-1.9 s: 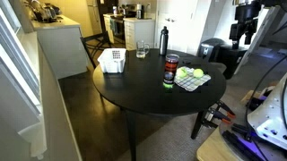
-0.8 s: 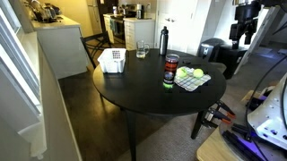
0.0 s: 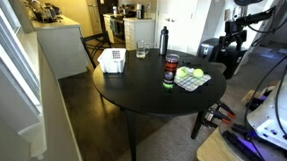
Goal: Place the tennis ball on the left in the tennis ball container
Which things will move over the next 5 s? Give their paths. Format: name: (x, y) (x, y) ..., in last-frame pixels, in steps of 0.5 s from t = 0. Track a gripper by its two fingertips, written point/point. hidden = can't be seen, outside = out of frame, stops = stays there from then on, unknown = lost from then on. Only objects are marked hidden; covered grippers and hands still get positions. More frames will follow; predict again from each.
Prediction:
gripper: (238, 51)/(225, 56) (230, 55)/(217, 59) (224, 56)/(211, 60) (215, 54)/(202, 58) (215, 55)/(202, 58) (214, 55)/(202, 58) (205, 61)/(193, 63) (194, 63)/(184, 64) (183, 67)/(173, 66) (180, 69)/(170, 69) (183, 68)/(173, 68)

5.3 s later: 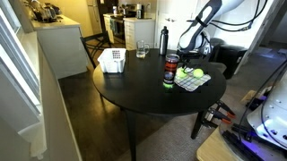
yellow-green tennis ball: (182, 72) (182, 73) (182, 74) (183, 74) (183, 74) (183, 74) (183, 74) (184, 73) (182, 70) (179, 63) (174, 55)
gripper: (182, 69)/(172, 70) (185, 71)/(175, 72) (188, 69)/(178, 70) (190, 70)/(180, 72) (191, 72)/(180, 74) (191, 73)/(181, 75) (191, 72)/(181, 74) (188, 74)/(181, 76) (187, 73)/(181, 75) (182, 61)/(175, 62) (178, 54)/(171, 56)

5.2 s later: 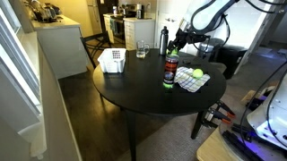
yellow-green tennis ball: (172, 52) (170, 51) (169, 50) (168, 50) (167, 50) (169, 48) (171, 49) (173, 50) (173, 54) (171, 66) (169, 75)
gripper: (175, 53)/(169, 55) (172, 52)/(166, 55) (170, 47)/(164, 51) (170, 44)/(164, 48) (171, 51)/(165, 55) (173, 49)/(167, 53) (174, 49)/(168, 53) (177, 51)/(171, 55) (178, 52)/(172, 56) (180, 50)/(171, 56) (180, 49)/(171, 55)

